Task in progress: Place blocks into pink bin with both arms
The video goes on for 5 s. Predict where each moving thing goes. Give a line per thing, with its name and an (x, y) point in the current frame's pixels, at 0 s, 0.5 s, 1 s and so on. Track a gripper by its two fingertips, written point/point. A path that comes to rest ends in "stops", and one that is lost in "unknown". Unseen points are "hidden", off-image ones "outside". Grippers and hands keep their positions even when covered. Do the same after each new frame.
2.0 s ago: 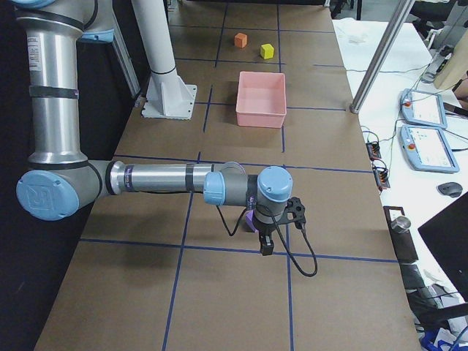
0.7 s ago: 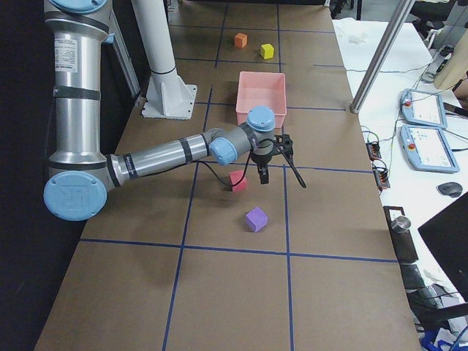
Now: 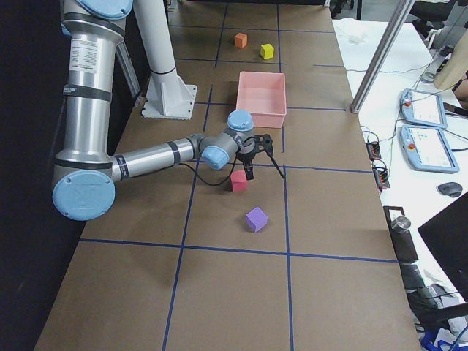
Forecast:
red block: (238, 181) (238, 181) (241, 173) (248, 148) (256, 124) (260, 113) (263, 108) hidden hidden hidden hidden
robot's left gripper: outside outside outside outside outside outside outside outside (266, 13)/(266, 19) (261, 28)/(266, 35) (263, 37)/(268, 44)
robot's right gripper: (247, 160)/(250, 178) (240, 167)/(244, 184) (235, 176)/(238, 190) (239, 163)/(242, 174) (254, 126)/(255, 136) (261, 90)/(260, 99) (265, 81)/(263, 94) (276, 93)/(277, 107) (290, 117)/(296, 133) (304, 152)/(316, 170) (309, 169)/(323, 189)

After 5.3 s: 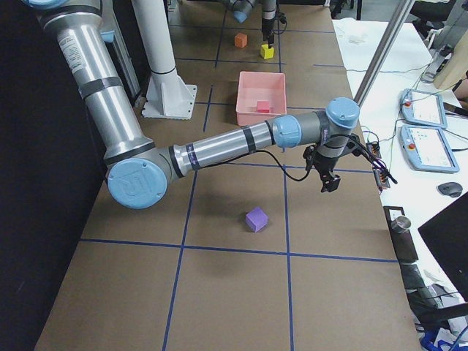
purple block: (257, 219) (257, 219) (257, 219) (257, 219) (257, 219) (257, 219) (257, 219) (257, 219) (257, 219) (257, 219) (260, 205)
yellow block: (267, 51) (267, 51) (267, 51) (269, 52) (274, 53) (280, 55) (280, 64) (278, 78) (276, 91) (275, 96) hidden
robot's left gripper: (265, 40)/(269, 47) (265, 42)/(270, 49) (265, 45)/(269, 52) (266, 48)/(269, 53) (274, 50)/(276, 55) (282, 51)/(284, 55) (275, 62)/(277, 66) (271, 64)/(273, 71) stops
robot's right gripper: (309, 170)/(323, 190) (308, 171)/(323, 191) (308, 172)/(322, 192) (307, 173)/(321, 193) (295, 190)/(309, 211) (283, 205)/(296, 227) (281, 205)/(293, 228) (277, 204)/(289, 225) (264, 202)/(276, 220) (253, 208)/(266, 225) (252, 214)/(261, 225)

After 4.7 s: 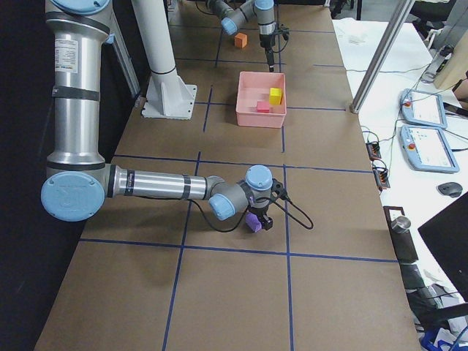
purple block: (257, 219) (262, 198) (268, 177) (273, 156) (265, 117) (258, 92) (257, 95) (255, 98) stops
robot's left gripper: (270, 64)/(272, 71) (271, 61)/(271, 70) (281, 39)/(276, 47) (276, 17)/(270, 24) (263, 10)/(255, 16) (260, 10)/(253, 15) (259, 14)/(252, 19) (256, 19)/(249, 24) (251, 22)/(243, 28) (248, 27)/(241, 33) (247, 29)/(240, 35)
robot's right gripper: (252, 210)/(264, 226) (253, 212)/(262, 224) (260, 197)/(268, 208) (270, 149)/(275, 161) (267, 103)/(269, 114) (256, 80)/(255, 90) (253, 72)/(251, 80) (251, 73)/(249, 84) (254, 79)/(253, 91) (255, 82)/(255, 95) (255, 84)/(255, 97)

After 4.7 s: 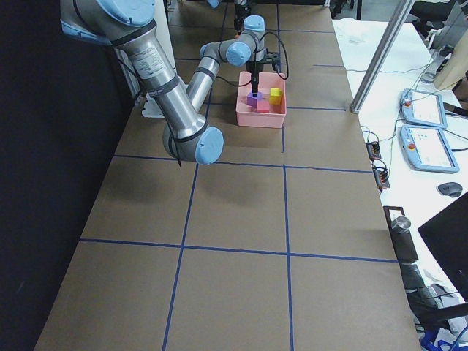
orange block: (241, 40) hidden hidden hidden hidden (249, 41) (257, 51) (260, 74) (261, 89) stops
robot's left gripper: (247, 28)/(240, 34) (247, 29)/(240, 35) (246, 32)/(239, 38) (244, 38)/(238, 43) (241, 40)/(237, 44) (254, 40)/(250, 44) (261, 47)/(259, 52) (269, 54)/(267, 62) (278, 41)/(274, 51) (287, 18)/(280, 26) outside/(271, 1)
robot's right gripper: (255, 83)/(255, 96) (255, 84)/(255, 97) (254, 86)/(254, 99) (253, 88)/(253, 101) (257, 88)/(258, 101) (268, 109)/(273, 123) (269, 144)/(279, 161) (260, 168)/(271, 187) (252, 192)/(263, 213) (247, 209)/(255, 231) (249, 208)/(254, 232)

